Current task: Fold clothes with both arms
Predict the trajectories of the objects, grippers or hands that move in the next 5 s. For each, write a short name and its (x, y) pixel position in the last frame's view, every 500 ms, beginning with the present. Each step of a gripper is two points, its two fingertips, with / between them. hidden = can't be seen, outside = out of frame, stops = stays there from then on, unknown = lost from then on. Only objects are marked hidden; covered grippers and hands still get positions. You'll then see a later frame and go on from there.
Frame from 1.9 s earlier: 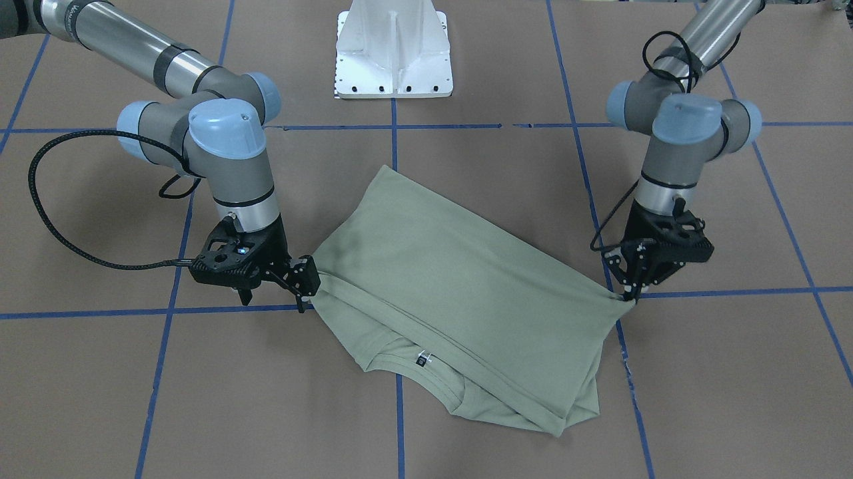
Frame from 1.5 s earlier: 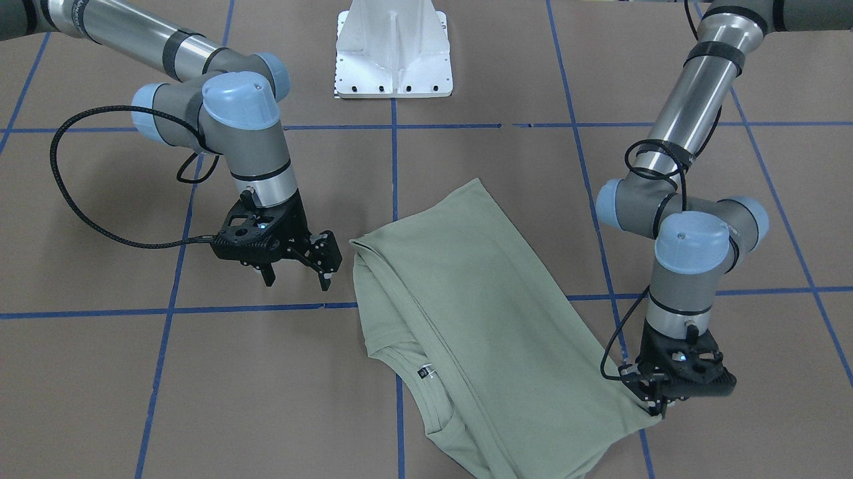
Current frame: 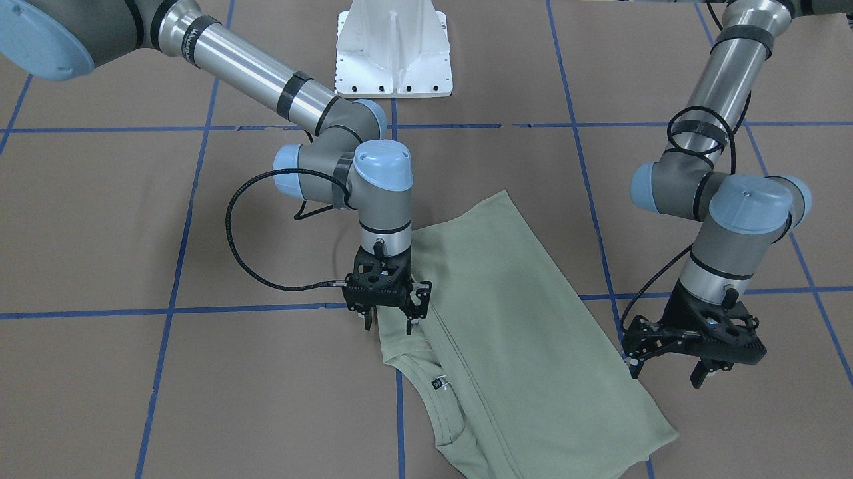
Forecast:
green T-shirt: (510, 354) (510, 354) (503, 350) (471, 332) (440, 315) (419, 303) stops
robot's left gripper: (691, 385)/(634, 375) (687, 383)/(631, 373) (686, 382)/(630, 373) (680, 378)/(625, 369) (672, 373)/(619, 362) (668, 371)/(615, 361) stops
robot's right gripper: (407, 332)/(369, 327) (399, 334)/(370, 330) (393, 331)/(393, 331) (388, 288)/(388, 287) (335, 225)/(334, 225) (304, 220)/(300, 219) (336, 210)/(297, 209) (361, 189)/(316, 197) (360, 186)/(320, 196) (344, 194)/(336, 196) (327, 198)/(326, 198)

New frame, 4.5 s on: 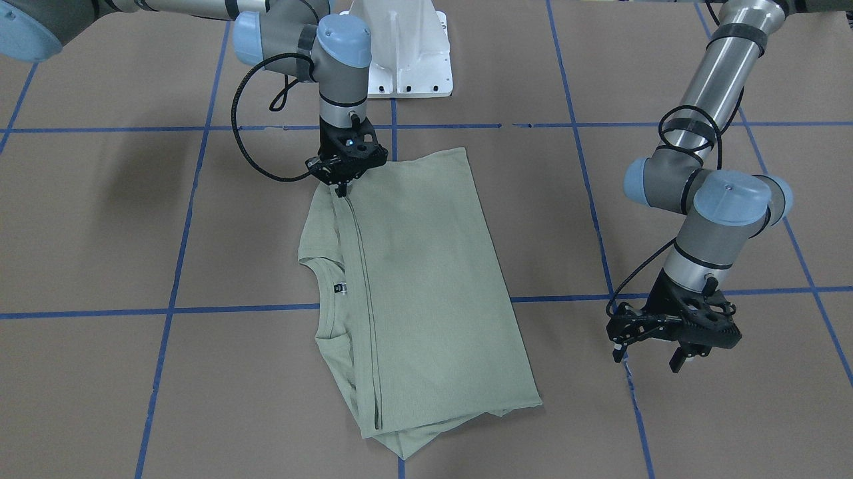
robot's left gripper: (670, 370)/(617, 360) (665, 368)/(613, 358) (662, 367)/(610, 356) (660, 366)/(608, 356) (660, 364)/(608, 354) (658, 363)/(607, 353) (656, 361)/(605, 352) (655, 361)/(604, 351) (652, 360)/(601, 350) (638, 353)/(588, 343) (577, 271)/(533, 262)
robot's right gripper: (344, 194)/(336, 196) (326, 198)/(326, 198) (302, 194)/(299, 195) (328, 195)/(297, 197) (373, 252)/(323, 254) (374, 296)/(325, 298) (362, 304)/(314, 307) (353, 310)/(304, 313) (283, 341)/(231, 343) (292, 329)/(236, 333) (319, 254)/(266, 261)

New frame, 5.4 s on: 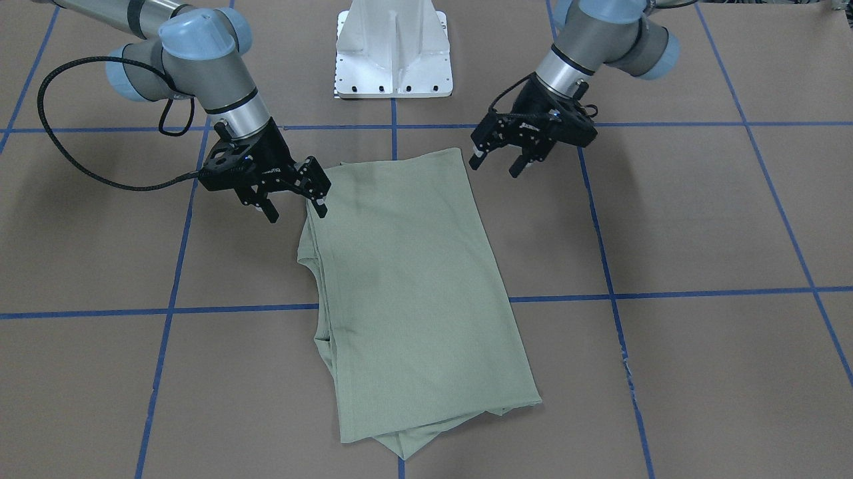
robot's left gripper: (510, 178)/(473, 170) (473, 149)/(444, 148) (466, 155)/(441, 157) (461, 157)/(435, 159) (451, 160)/(436, 161) (442, 159)/(440, 160) stops
robot's right gripper: (322, 216)/(278, 221) (329, 194)/(292, 198) (331, 191)/(294, 195) (331, 191)/(294, 195) (331, 191)/(294, 195) (336, 187)/(300, 190) (349, 177)/(319, 172) (353, 174)/(325, 168) (347, 183)/(320, 176) (346, 183)/(314, 176) (353, 187)/(321, 180)

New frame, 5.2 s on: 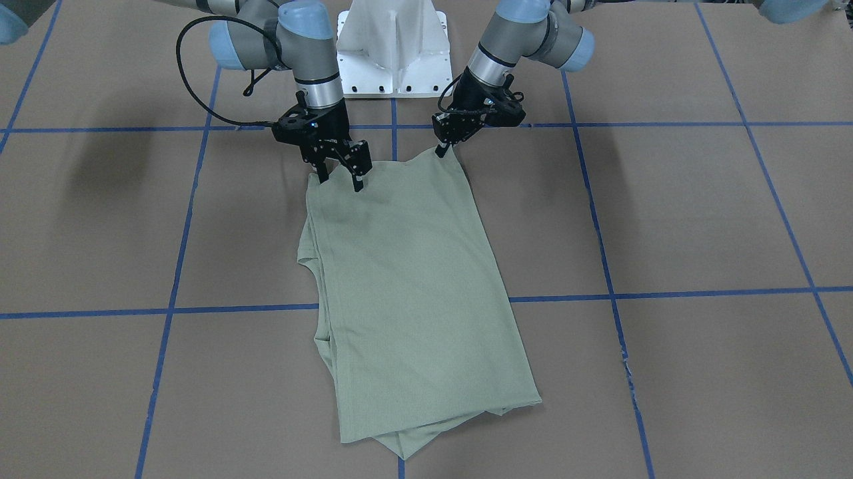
green T-shirt: (416, 301) (415, 299) (411, 287) (406, 275) (403, 266) (403, 264) (403, 262) (403, 262) (403, 268) stops
robot's left gripper: (440, 157)/(438, 157) (440, 157)/(439, 157) (440, 157)/(438, 157) (438, 152)/(436, 152) (439, 104)/(437, 103) (445, 86)/(443, 86) (457, 166)/(455, 166) (476, 228)/(474, 228) (479, 263)/(476, 263) (483, 276)/(481, 276) (497, 275)/(472, 274)
robot's right gripper: (357, 191)/(326, 183) (359, 192)/(329, 185) (343, 192)/(341, 192) (341, 174)/(339, 174) (339, 119)/(338, 118) (341, 109)/(340, 108) (353, 168)/(351, 167) (363, 227)/(361, 226) (354, 266)/(352, 265) (351, 276)/(349, 275) (374, 282)/(348, 273)

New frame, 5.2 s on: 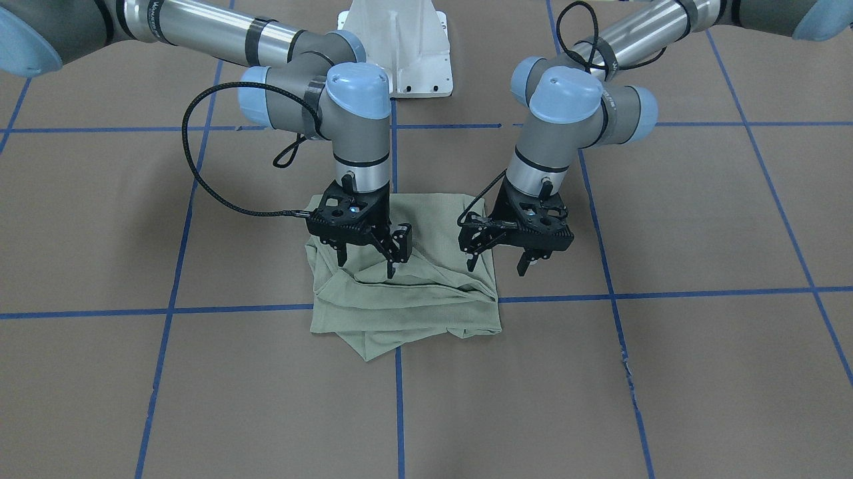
robot's left gripper: (514, 275)/(473, 270) (528, 274)/(479, 268) (530, 274)/(480, 268) (532, 274)/(482, 268) (533, 273)/(484, 268) (532, 273)/(484, 268) (523, 282)/(477, 278) (506, 299)/(472, 298) (492, 307)/(472, 306) (487, 307)/(474, 306) (489, 312)/(488, 312)
robot's right gripper: (388, 275)/(345, 265) (391, 272)/(343, 264) (379, 279)/(346, 273) (358, 287)/(358, 287) (334, 321)/(334, 320) (342, 335)/(333, 332) (359, 327)/(314, 319) (354, 317)/(299, 308) (346, 318)/(292, 309) stops

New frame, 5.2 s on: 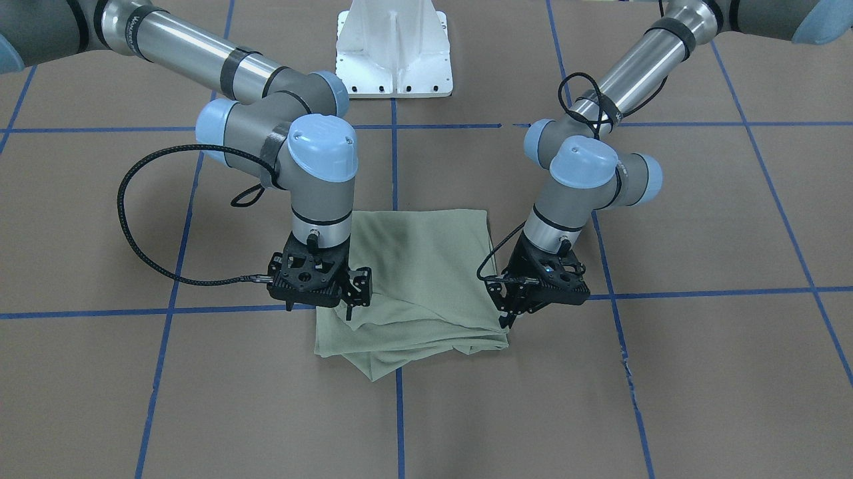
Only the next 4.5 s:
robot's left gripper: (502, 325)/(502, 325) (504, 338)/(502, 338) (553, 306)/(511, 296) (674, 242)/(618, 228) outside/(800, 191) outside outside stops
robot's right gripper: (346, 317)/(292, 308) (347, 315)/(293, 307) (312, 298)/(254, 297) (179, 264)/(111, 273) (14, 225)/outside outside outside outside outside outside

